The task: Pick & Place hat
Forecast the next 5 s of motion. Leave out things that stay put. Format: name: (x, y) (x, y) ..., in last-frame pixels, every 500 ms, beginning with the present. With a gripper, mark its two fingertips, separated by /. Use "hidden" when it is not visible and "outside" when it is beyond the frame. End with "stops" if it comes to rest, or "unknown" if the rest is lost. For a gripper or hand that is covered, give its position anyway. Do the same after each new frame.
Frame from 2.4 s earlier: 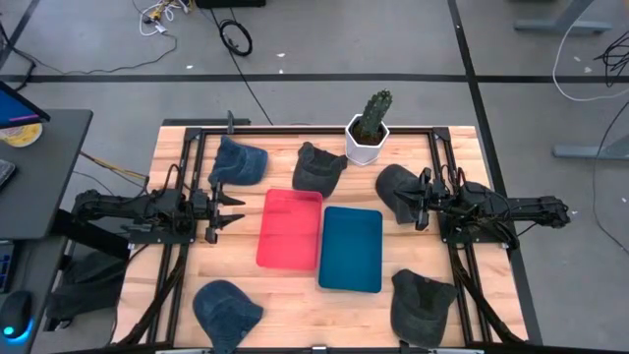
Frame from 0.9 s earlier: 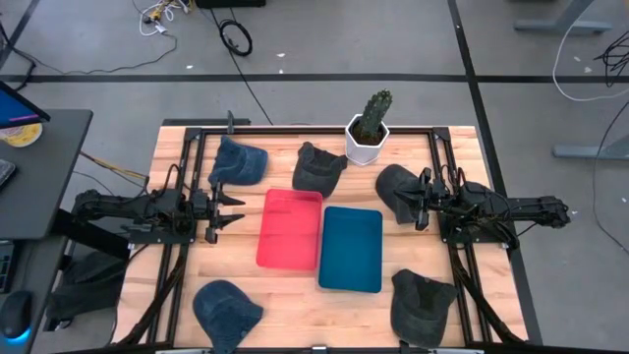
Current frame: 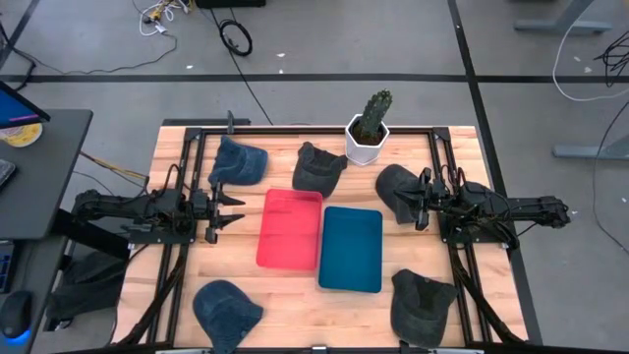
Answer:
robot's right gripper: (393, 191)/(394, 191) (393, 191)/(394, 191) (394, 190)/(394, 189) (397, 186)/(397, 185) (404, 180)/(404, 179) (450, 167)/(450, 166) (486, 158)/(486, 156) (513, 123)/(513, 122) (485, 117)/(485, 116) (456, 136)/(456, 135) (437, 172)/(437, 171)

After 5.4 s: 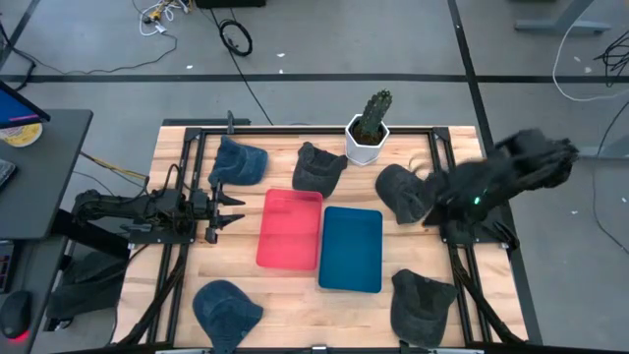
black baseball cap: (421, 308) (421, 308) (421, 308) (421, 308) (421, 308) (421, 308) (421, 308) (417, 313) (414, 319) (404, 314) (385, 291)
robot's right gripper: (425, 226)/(425, 226) (440, 267)/(440, 267) (439, 286)/(439, 286) (435, 289)/(435, 287) (432, 299)/(435, 287) (425, 313)/(429, 299) (421, 318)/(424, 306) (422, 318)/(425, 307) (423, 326)/(423, 326) (410, 320)/(410, 320) (373, 275)/(373, 275)

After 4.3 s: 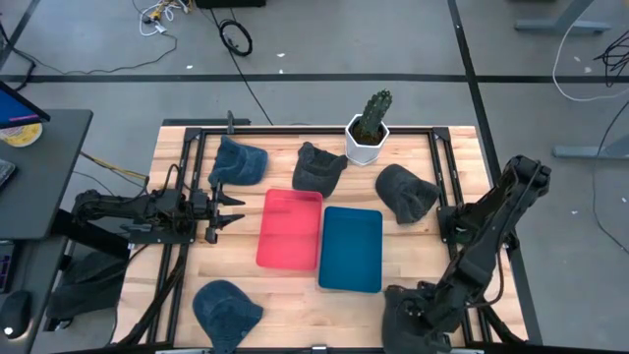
black baseball cap: (412, 323) (392, 300) (373, 278) (354, 256) stops
robot's right gripper: (418, 334)/(418, 333) (389, 296)/(389, 295) (365, 257)/(365, 257) (359, 258)/(359, 258) (355, 262)/(355, 262) (353, 263)/(353, 257) (358, 265)/(359, 255) (368, 240)/(370, 230) (390, 207)/(394, 199) (393, 191)/(402, 188) (399, 192)/(408, 190)

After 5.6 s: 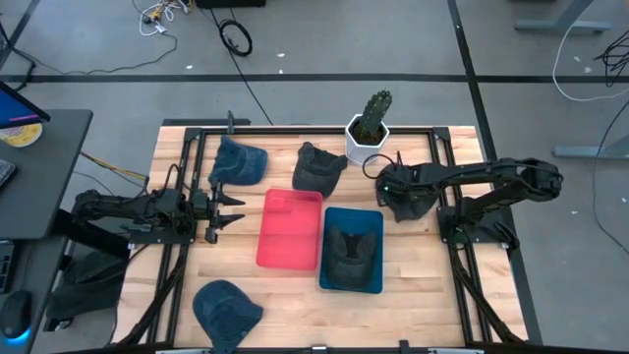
black baseball cap: (407, 193) (409, 191) (407, 183) (379, 193) (363, 222) (356, 241) (354, 251) (351, 261) (353, 264) (356, 266) (353, 257)
robot's right gripper: (394, 198)/(402, 198) (402, 197)/(403, 197) (405, 192)/(405, 192) (389, 207)/(389, 207) (386, 236)/(386, 236) (376, 245)/(376, 245) (371, 244)/(371, 244) (371, 261)/(371, 261) (376, 263)/(376, 263) (376, 264)/(376, 264) (372, 253)/(372, 253)

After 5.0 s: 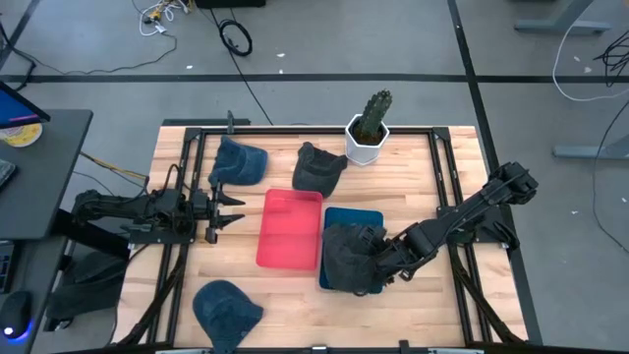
robot's right gripper: (372, 253)/(372, 253) (368, 250)/(368, 250) (370, 253)/(368, 251) (371, 255)/(365, 248) (348, 261)/(344, 249) (329, 243)/(329, 237) (328, 238)/(328, 238) (333, 238)/(333, 238) (333, 239)/(333, 239) (332, 239)/(332, 239) (331, 232)/(331, 232)

